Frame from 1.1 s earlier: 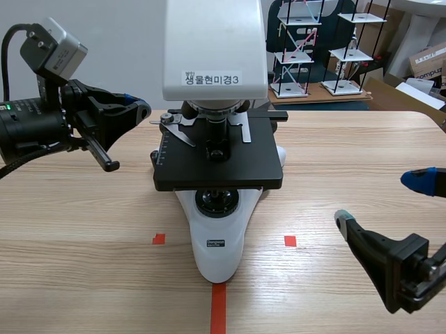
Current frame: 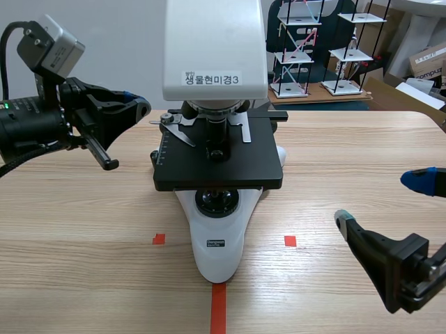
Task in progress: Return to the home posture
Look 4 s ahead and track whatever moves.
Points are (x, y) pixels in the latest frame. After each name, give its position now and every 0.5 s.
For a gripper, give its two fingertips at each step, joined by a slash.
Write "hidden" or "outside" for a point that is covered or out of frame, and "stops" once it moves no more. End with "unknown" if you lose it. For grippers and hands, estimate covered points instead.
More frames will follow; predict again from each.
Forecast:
robot's left gripper: (148, 109)/(148, 109) (111, 123)/(127, 143) (32, 144)/(73, 194) (6, 177)/(63, 232) (3, 172)/(63, 226) stops

